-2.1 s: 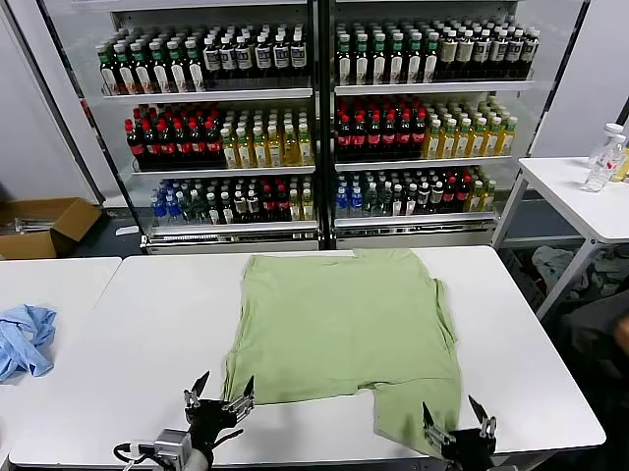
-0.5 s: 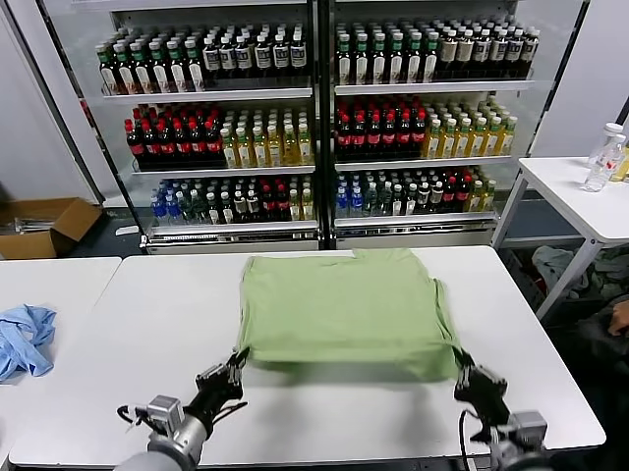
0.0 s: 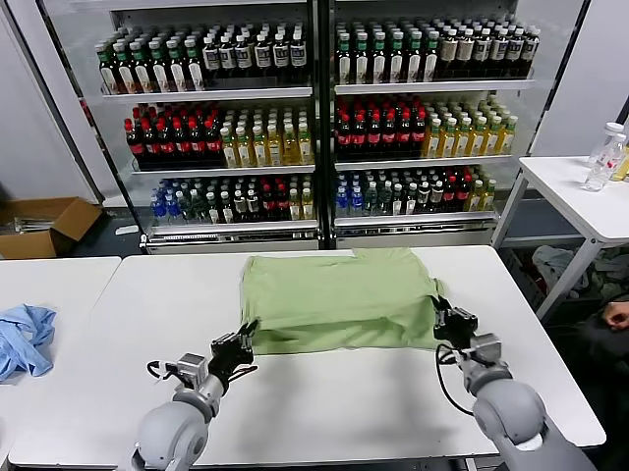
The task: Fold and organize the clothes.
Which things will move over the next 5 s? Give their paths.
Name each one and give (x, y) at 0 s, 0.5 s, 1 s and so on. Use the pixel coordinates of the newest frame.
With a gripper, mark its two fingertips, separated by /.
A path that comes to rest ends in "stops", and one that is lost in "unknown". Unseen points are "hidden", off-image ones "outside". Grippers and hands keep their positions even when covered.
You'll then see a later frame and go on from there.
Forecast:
light green shirt: (340, 302) (341, 302) (341, 302) (340, 307) (354, 357) (356, 360) (356, 360) (353, 360) (349, 359) (350, 360) (356, 367)
robot's left gripper: (252, 322)/(255, 323) (239, 333)/(261, 336) (241, 344)/(258, 347) (248, 354)/(250, 354) (236, 408)/(240, 409) (207, 370)/(236, 372) (225, 321)/(260, 324) (237, 307)/(261, 309) (251, 312)/(256, 312) (252, 305)/(254, 305) (252, 317)/(254, 317)
robot's right gripper: (439, 294)/(431, 296) (460, 304)/(430, 309) (457, 330)/(435, 332) (447, 349)/(443, 349) (479, 390)/(469, 392) (492, 320)/(457, 326) (450, 269)/(416, 274) (423, 283)/(401, 286) (407, 290)/(403, 290) (415, 282)/(413, 282) (430, 294)/(428, 294)

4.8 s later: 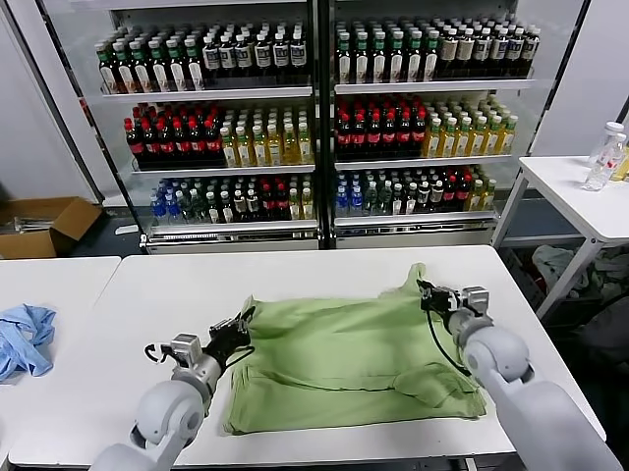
light green shirt: (354, 360) (359, 377) (357, 380) (356, 383) (348, 383) (335, 381) (314, 377) (294, 372) stops
robot's left gripper: (251, 308)/(253, 308) (253, 337)/(255, 338) (251, 355)/(259, 358) (229, 366)/(261, 372) (236, 386)/(256, 387) (201, 375)/(203, 375) (159, 324)/(161, 323) (292, 336)/(294, 335) (309, 345)/(329, 341) (221, 351)/(254, 345) (239, 364)/(256, 359)
robot's right gripper: (425, 283)/(422, 284) (444, 316)/(441, 316) (459, 349)/(448, 350) (469, 358)/(436, 361) (475, 356)/(436, 359) (475, 344)/(435, 347) (466, 334)/(426, 339) (468, 329)/(428, 335) stops

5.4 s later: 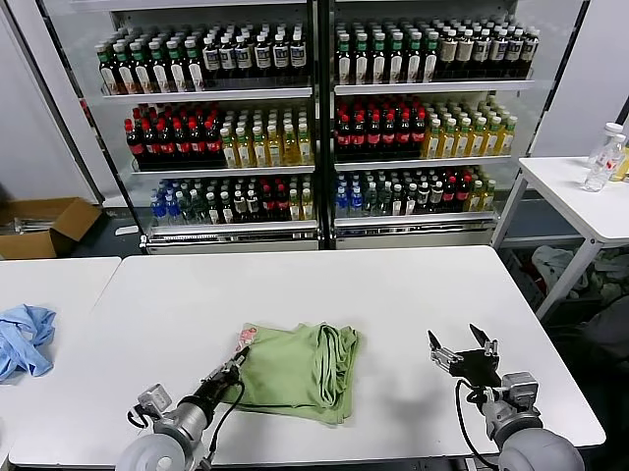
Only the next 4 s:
light green shirt: (294, 372) (218, 349) (192, 326) (249, 323) (308, 329) (331, 329) (330, 325) stops
robot's left gripper: (246, 353)/(250, 352) (197, 325)/(199, 324) (149, 296)/(152, 295) (328, 304)/(330, 303) (373, 300)/(392, 302) (276, 302)/(312, 300) (234, 311)/(271, 307) (218, 314)/(258, 311) (203, 320)/(247, 317)
robot's right gripper: (474, 329)/(434, 333) (480, 325)/(439, 328) (475, 324)/(434, 328) (490, 322)/(448, 325) (464, 317)/(426, 319) (400, 322)/(376, 321) (380, 299)/(374, 300) (419, 291)/(395, 294) (476, 313)/(429, 315)

